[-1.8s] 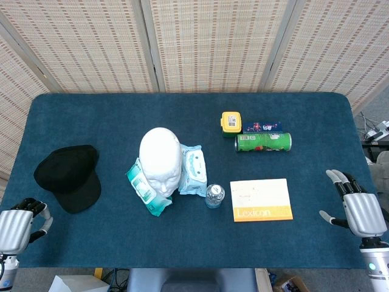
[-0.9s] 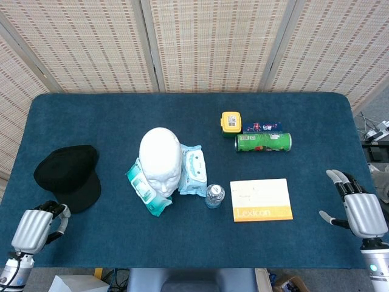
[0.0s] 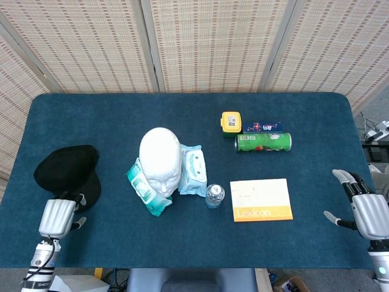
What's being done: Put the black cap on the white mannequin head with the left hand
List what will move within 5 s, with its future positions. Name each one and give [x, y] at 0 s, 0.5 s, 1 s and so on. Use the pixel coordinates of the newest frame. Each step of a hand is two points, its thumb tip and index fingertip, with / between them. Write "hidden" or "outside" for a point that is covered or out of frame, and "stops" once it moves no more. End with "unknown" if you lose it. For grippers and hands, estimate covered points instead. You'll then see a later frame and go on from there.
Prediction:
black cap: [69, 176] [69, 176] [69, 176] [69, 176] [69, 176] [68, 175] [65, 172] [63, 169] [63, 169] [61, 167] [60, 166]
left robot hand: [85, 218]/[84, 203] [88, 216]/[88, 200] [87, 212]/[85, 199] [86, 210]/[84, 198] [86, 210]/[84, 196] [84, 208]/[82, 195] [80, 203]/[76, 189] [76, 199]/[71, 180] [74, 196]/[68, 181] [72, 195]/[66, 186] [67, 193]/[60, 189]
right robot hand: [324, 212]/[333, 170] [326, 213]/[335, 172] [326, 213]/[336, 172] [328, 213]/[338, 171] stops

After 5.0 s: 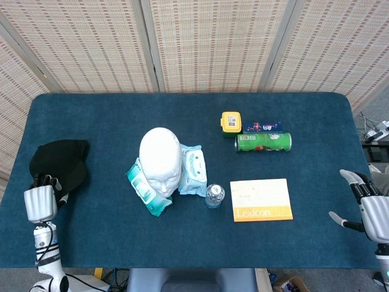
black cap: [60, 166] [60, 164] [50, 161] [51, 162] [59, 152] [71, 138] [100, 135] [136, 141] [154, 156] [160, 163] [162, 167]
left robot hand: [67, 193]/[60, 189] [69, 189]/[58, 189] [63, 187]/[56, 187] [61, 186]/[54, 185] [57, 181]/[50, 181] [59, 176]/[53, 175] [80, 175]/[77, 171] [111, 178]/[111, 172] [134, 190]/[132, 181] [143, 196]/[141, 187] [149, 200]/[146, 186]
right robot hand: [329, 212]/[340, 170] [330, 212]/[341, 170] [330, 212]/[341, 170] [330, 212]/[341, 170] [329, 212]/[341, 170] [329, 212]/[340, 170] [330, 212]/[342, 170] [332, 212]/[345, 170] [334, 212]/[347, 170] [335, 212]/[349, 169] [337, 211]/[351, 169]

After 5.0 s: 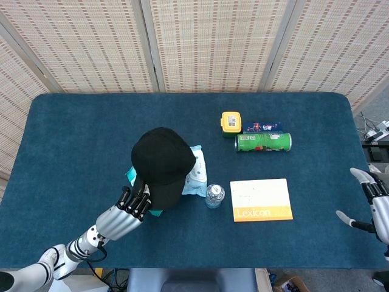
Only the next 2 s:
left robot hand: [149, 200]/[146, 186] [138, 197]/[140, 182] [119, 195]/[125, 178] [87, 197]/[94, 174] [68, 199]/[72, 170]

